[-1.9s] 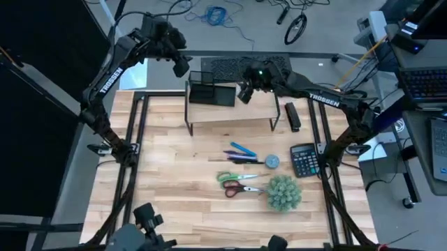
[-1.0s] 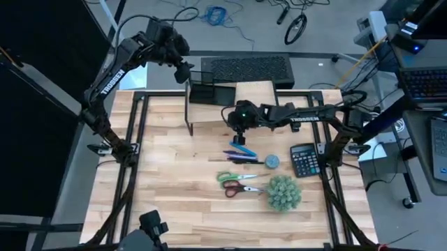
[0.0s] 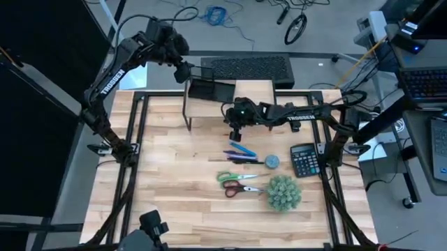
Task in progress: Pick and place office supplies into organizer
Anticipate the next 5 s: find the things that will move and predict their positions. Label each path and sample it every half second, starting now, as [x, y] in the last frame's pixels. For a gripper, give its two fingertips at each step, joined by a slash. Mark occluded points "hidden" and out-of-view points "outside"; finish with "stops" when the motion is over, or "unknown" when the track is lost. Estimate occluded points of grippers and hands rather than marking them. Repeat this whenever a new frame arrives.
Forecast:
black mesh desk organizer: [210, 88] [210, 88] [210, 88] [210, 88] [210, 88] [215, 85] [215, 82] [219, 80] [220, 88] [220, 97] [219, 109]
right gripper: [226, 121]/[226, 118] [228, 103]/[229, 97] [231, 85]/[233, 76] [230, 83]/[232, 75] [228, 85]/[231, 79] [231, 85]/[233, 82] [231, 83]/[233, 80] [234, 82]/[236, 79] [235, 86]/[237, 84] [237, 93]/[239, 91] [236, 104]/[238, 102]

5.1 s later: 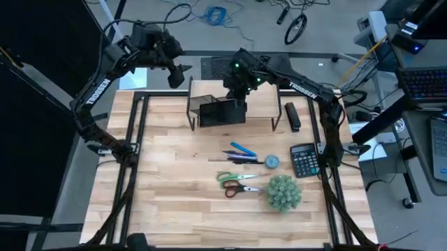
black mesh desk organizer: [219, 112] [215, 130] [207, 147] [192, 172] [185, 179] [181, 179] stops
left gripper: [192, 67]/[184, 54] [186, 66]/[180, 54] [186, 72]/[181, 59] [189, 77]/[184, 63] [190, 78]/[185, 65] [189, 78]/[184, 65] [189, 79]/[184, 66] [189, 80]/[184, 67] [189, 80]/[184, 67] [190, 91]/[186, 78] [192, 104]/[189, 91]
right gripper: [235, 106]/[237, 104] [232, 123]/[234, 121] [225, 142]/[226, 139] [210, 166]/[211, 163] [200, 173]/[200, 170] [195, 172]/[195, 169] [195, 171]/[194, 165] [201, 163]/[201, 155] [226, 147]/[225, 144] [248, 143]/[248, 141] [270, 142]/[269, 140]

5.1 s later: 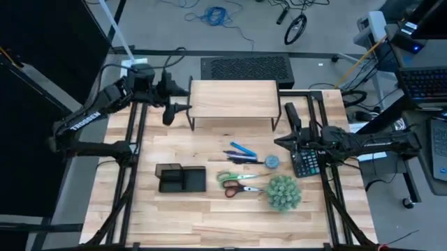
left gripper: [192, 107]/[190, 93] [194, 117]/[195, 104] [194, 126]/[197, 114] [193, 130]/[196, 118] [190, 137]/[190, 125] [187, 146]/[186, 134] [182, 152]/[182, 139] stops

